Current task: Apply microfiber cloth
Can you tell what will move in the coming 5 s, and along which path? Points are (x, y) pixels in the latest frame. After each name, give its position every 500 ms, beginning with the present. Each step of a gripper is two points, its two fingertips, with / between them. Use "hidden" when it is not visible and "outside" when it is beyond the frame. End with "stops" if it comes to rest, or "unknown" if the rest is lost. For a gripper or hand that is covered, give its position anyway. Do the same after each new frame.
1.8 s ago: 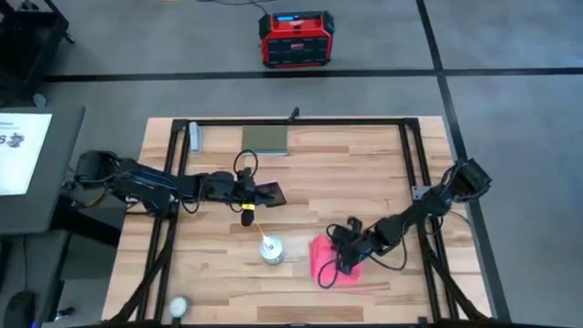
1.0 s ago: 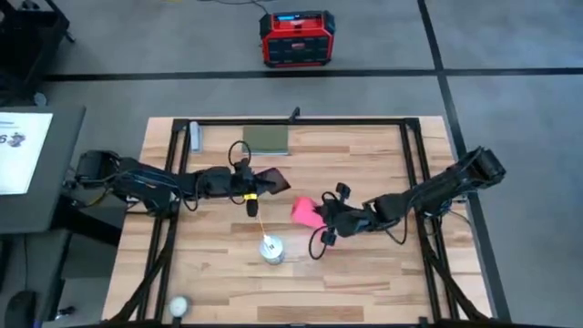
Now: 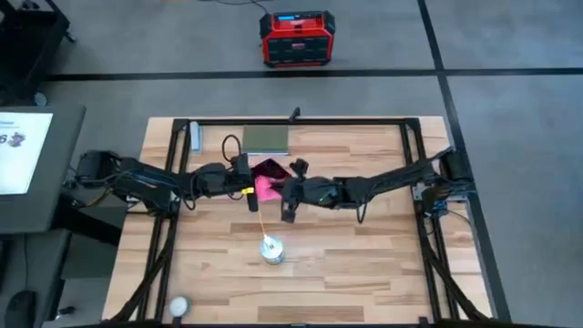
pink microfiber cloth: (271, 188) (270, 189) (270, 185) (278, 183) (283, 187) (276, 190) (274, 186) (271, 186) (269, 183) (273, 189) (279, 192)
right gripper: (271, 186)/(271, 189) (271, 180)/(271, 183) (273, 170)/(273, 173) (279, 171)/(279, 174) (284, 183)/(284, 186) (283, 186)/(283, 188) (279, 175)/(279, 178) (276, 174)/(276, 177) (273, 170)/(273, 172) (279, 178)/(279, 181) (285, 183)/(285, 186)

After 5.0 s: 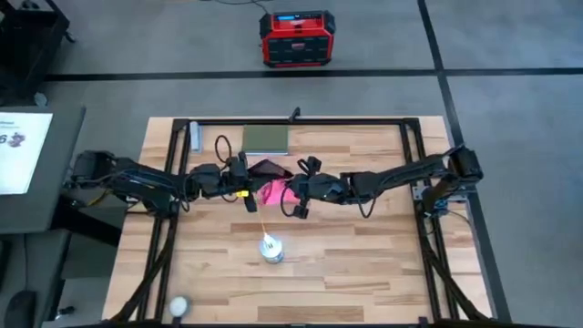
pink microfiber cloth: (279, 192) (314, 200) (335, 227) (340, 203) stops
smartphone in pink case: (270, 171) (268, 175) (268, 177) (268, 177) (265, 176) (261, 176) (259, 161) (253, 159) (264, 156) (269, 160) (270, 162)
left gripper: (272, 177)/(271, 179) (272, 178)/(271, 180) (273, 179)/(271, 182) (273, 179)/(271, 182) (272, 177)/(271, 180) (271, 172)/(270, 177) (259, 153)/(258, 159) (251, 150)/(251, 156) (265, 148)/(264, 153) (271, 152)/(269, 158) (271, 155)/(270, 159)
right gripper: (285, 183)/(285, 186) (313, 196)/(314, 199) (332, 221)/(333, 224) (338, 190)/(339, 193) (327, 184)/(328, 188) (314, 179)/(315, 182) (310, 187)/(311, 190) (307, 184)/(306, 191) (304, 177)/(306, 188) (294, 168)/(295, 180) (281, 167)/(280, 180)

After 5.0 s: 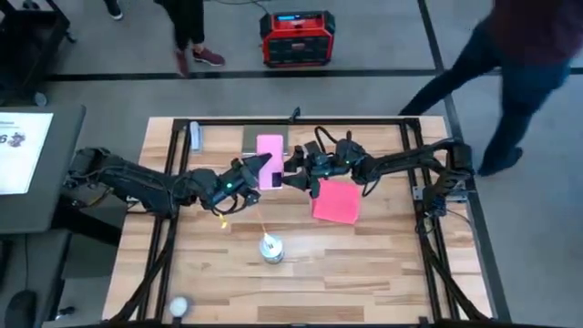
smartphone in pink case: (270, 162) (271, 164) (270, 162) (270, 159) (287, 162) (313, 163) (329, 174) (330, 179) stops
left gripper: (271, 155)/(270, 159) (271, 158)/(270, 162) (271, 156)/(269, 161) (265, 147)/(264, 156) (242, 133)/(249, 139) (247, 162)/(254, 170) (251, 207)/(253, 214) (255, 230)/(255, 234) (264, 234)/(264, 237) (267, 231)/(267, 234) (262, 239)/(262, 242)
right gripper: (281, 167)/(280, 180) (273, 175)/(272, 179) (272, 173)/(272, 176) (272, 169)/(273, 173) (289, 169)/(289, 173) (315, 171)/(315, 175) (331, 180)/(332, 183) (332, 186)/(332, 189) stops

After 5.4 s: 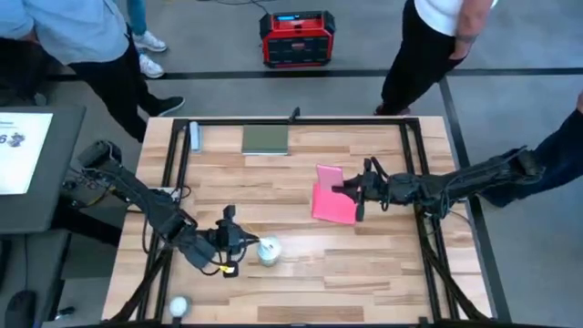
smartphone in pink case: (331, 179) (331, 179) (331, 179) (331, 179) (331, 179) (330, 179) (322, 176) (312, 171) (302, 166) (292, 164) (283, 161)
left gripper: (260, 238)/(260, 241) (253, 230)/(253, 232) (255, 241)/(255, 244) (260, 240)/(260, 243) (264, 242)/(264, 245) (265, 237)/(265, 240) (262, 232)/(262, 235) (259, 226)/(259, 229) (256, 220)/(256, 224) stops
right gripper: (332, 188)/(332, 190) (332, 188)/(332, 190) (332, 188)/(332, 190) (332, 187)/(332, 190) (332, 187)/(332, 190) (332, 187)/(332, 190) (323, 184)/(323, 187) (312, 179)/(312, 182) (301, 174)/(301, 177) (293, 172)/(293, 174) (285, 169)/(286, 172)

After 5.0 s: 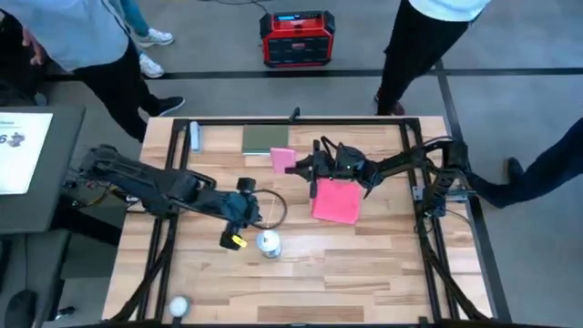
left gripper: (258, 221)/(255, 226) (263, 227)/(260, 231) (264, 227)/(261, 231) (265, 227)/(261, 231) (265, 227)/(261, 231) (265, 229)/(261, 232) (267, 230)/(263, 234) stops

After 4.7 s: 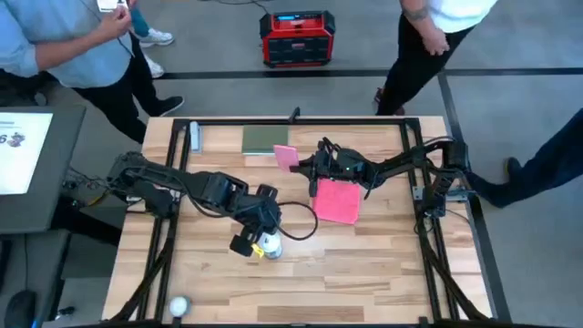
smartphone in pink case: (287, 159) (287, 158) (289, 157) (302, 146) (333, 140) stops
left gripper: (271, 230)/(265, 233) (272, 231)/(267, 234) (271, 220)/(267, 223) (277, 205)/(272, 208) (298, 197)/(293, 200) (316, 199)/(312, 204) (322, 200)/(317, 206) (326, 200)/(320, 208) (331, 200)/(324, 210) (334, 203)/(329, 210) (335, 198)/(333, 201)
right gripper: (290, 168)/(290, 170) (290, 167)/(290, 169) (292, 165)/(292, 168) (308, 154)/(309, 157) (332, 151)/(333, 154) stops

